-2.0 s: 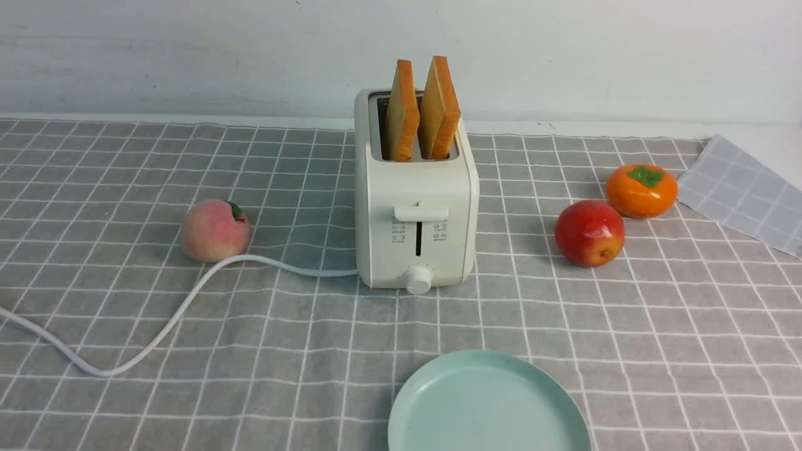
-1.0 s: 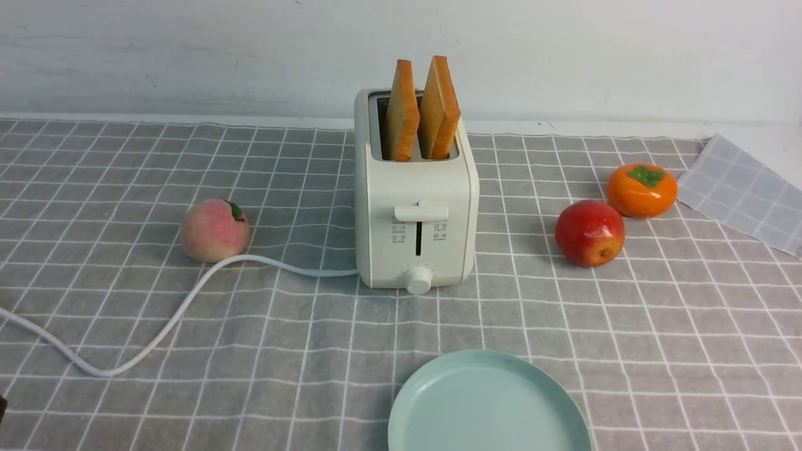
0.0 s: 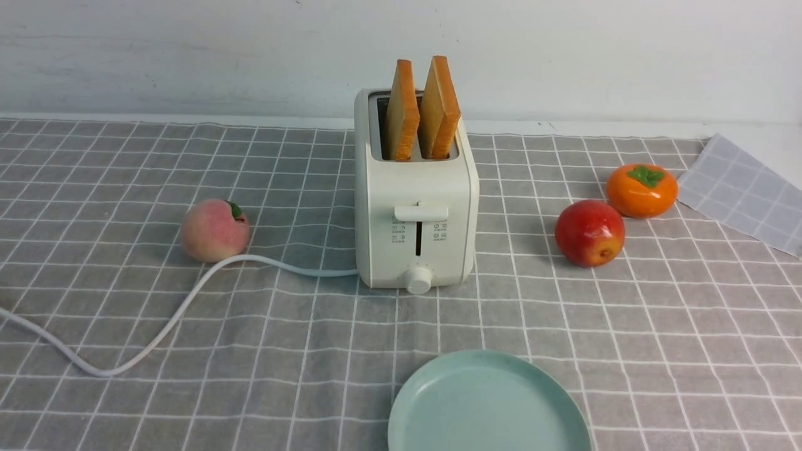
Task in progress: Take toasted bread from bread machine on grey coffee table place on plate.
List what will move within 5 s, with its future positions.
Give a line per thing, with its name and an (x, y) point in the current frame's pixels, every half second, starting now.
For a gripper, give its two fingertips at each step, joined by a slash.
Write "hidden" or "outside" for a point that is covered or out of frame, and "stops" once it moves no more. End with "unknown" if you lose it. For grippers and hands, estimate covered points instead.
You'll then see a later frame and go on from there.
toast slice: (440, 114) (440, 114) (440, 114) (440, 114) (440, 114) (440, 114) (442, 98) (495, 76) (547, 176) (470, 405) (472, 408)
robot's left gripper: outside (43, 378)/(78, 361) (128, 365)/(158, 353) (204, 309)/(228, 296) (236, 287)/(262, 282) (245, 330)/(271, 327) (248, 345)/(273, 342) (248, 346)/(273, 343) (248, 346)/(274, 343) (248, 346)/(274, 343) (245, 329)/(272, 320)
robot's right gripper: outside (795, 273)/outside (601, 302)/(623, 302) (570, 262)/(590, 262) (533, 152)/(559, 154) (436, 82)/(470, 84) (434, 114)/(457, 116) outside (572, 175)/(580, 177) (495, 381)/(503, 379) (497, 386)/(505, 385)

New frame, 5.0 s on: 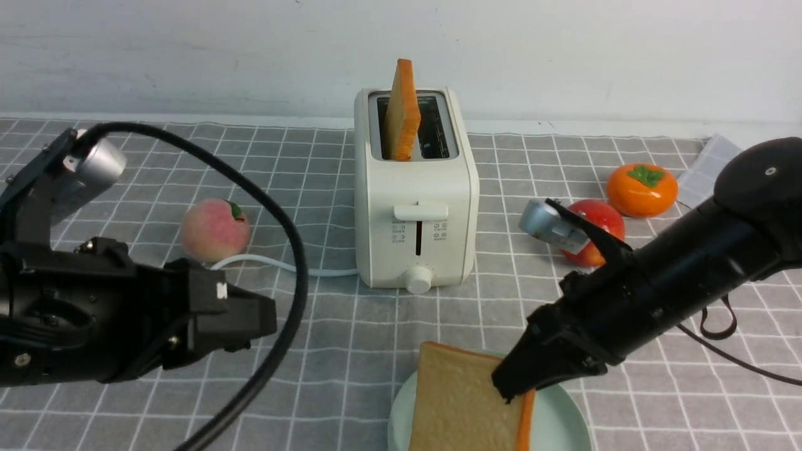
toast slice: (472, 408) (491, 408) (489, 416) stops
toast slice: (402, 116) (402, 116) (402, 116) (402, 116) (397, 111) (395, 117) (427, 240) (459, 363) (487, 381) (495, 397) (489, 404)
robot's left gripper: (245, 329)/(272, 320) (211, 237)/(270, 222) (341, 132)/(402, 127) (372, 117)/(426, 109) (385, 130)/(425, 123) (380, 64)/(390, 62) (329, 12)/(342, 11) (419, 358)/(429, 357) (477, 369)/(485, 368) (454, 395)/(468, 390) (405, 394)/(465, 387)
robot's right gripper: (497, 386)/(505, 385) (504, 337)/(536, 330) (552, 276)/(590, 259) (606, 291)/(650, 269) (607, 290)/(651, 269) (605, 277)/(650, 256) (602, 276)/(648, 256) (606, 288)/(645, 269) (628, 296)/(630, 295) (628, 297)/(628, 297) (622, 283)/(623, 283)

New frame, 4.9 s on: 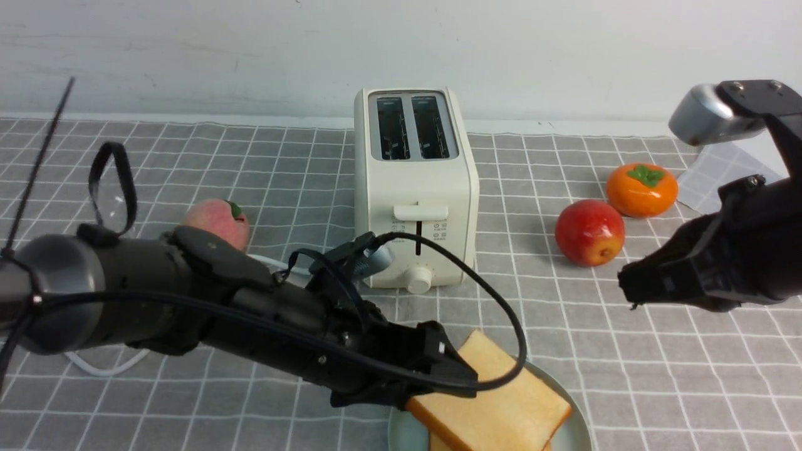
robot's left gripper: (422, 397)/(478, 386) (283, 365)/(345, 360) (170, 354)/(212, 350) outside outside outside outside outside stops
robot's right gripper: (623, 287)/(624, 287) (627, 277)/(628, 276) (684, 303)/(686, 302) outside outside outside outside outside outside outside outside

